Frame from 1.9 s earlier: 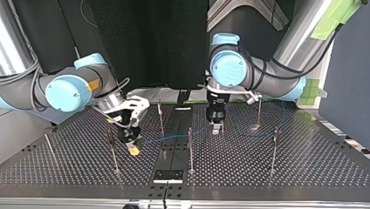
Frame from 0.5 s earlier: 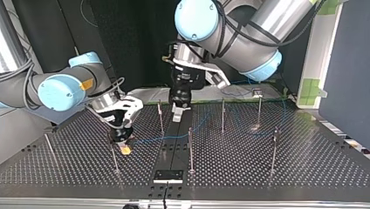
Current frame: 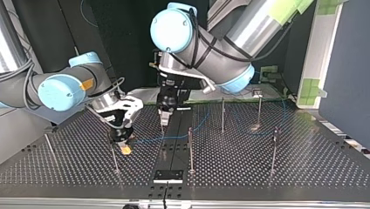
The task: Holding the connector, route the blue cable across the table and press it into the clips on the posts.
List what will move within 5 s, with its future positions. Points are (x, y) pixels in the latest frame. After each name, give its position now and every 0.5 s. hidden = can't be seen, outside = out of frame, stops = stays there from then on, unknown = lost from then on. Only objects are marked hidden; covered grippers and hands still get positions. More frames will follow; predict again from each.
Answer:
blue cable with connector: (221, 120) (221, 120) (221, 120) (221, 120) (221, 120) (221, 119) (219, 116) (218, 114) (216, 111) (215, 108) (215, 106)
robot's left gripper: (164, 119) (164, 127) (171, 136) (167, 138) (165, 146) (169, 146) (172, 136) (171, 123) (173, 113) (175, 102) (178, 92)
robot's right gripper: (130, 145) (130, 145) (131, 145) (131, 145) (131, 145) (131, 145) (133, 143) (136, 129) (139, 117) (139, 109) (143, 95)

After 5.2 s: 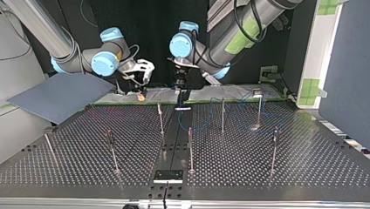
blue cable with connector: (215, 105) (214, 107) (212, 109) (211, 109) (210, 110) (210, 110) (206, 111) stops
robot's left gripper: (177, 93) (173, 99) (171, 110) (174, 112) (176, 120) (177, 115) (173, 108) (167, 95) (145, 88) (144, 91) (140, 102)
robot's right gripper: (143, 94) (140, 99) (139, 102) (135, 106) (130, 108) (129, 109) (119, 114) stops

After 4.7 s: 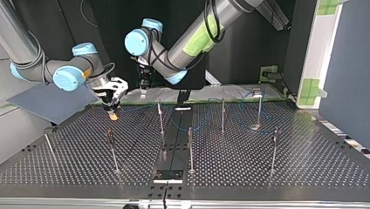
blue cable with connector: (205, 111) (205, 111) (205, 111) (205, 111) (205, 111) (205, 111) (202, 112) (198, 114) (195, 115) (192, 116) (190, 117)
robot's left gripper: (142, 94) (140, 103) (142, 109) (139, 114) (140, 110) (143, 109) (143, 112) (136, 117) (131, 115) (131, 127) (132, 139)
robot's right gripper: (117, 113) (117, 113) (118, 113) (118, 113) (118, 113) (118, 113) (111, 120) (101, 126) (91, 128) (91, 129) (87, 134)

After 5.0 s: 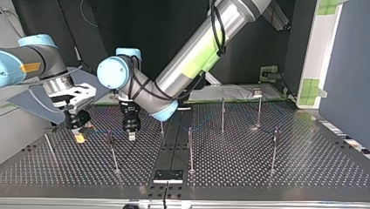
robot's left gripper: (132, 139) (130, 145) (132, 142) (134, 136) (133, 127) (124, 121) (124, 125) (122, 122) (128, 120) (134, 113) (144, 106)

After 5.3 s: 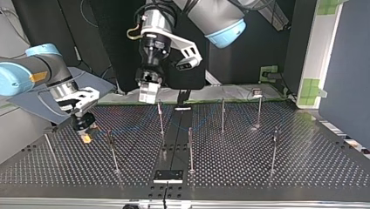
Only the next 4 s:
robot's left gripper: (146, 100) (158, 91) (171, 77) (175, 65) (185, 54) (192, 45) stops

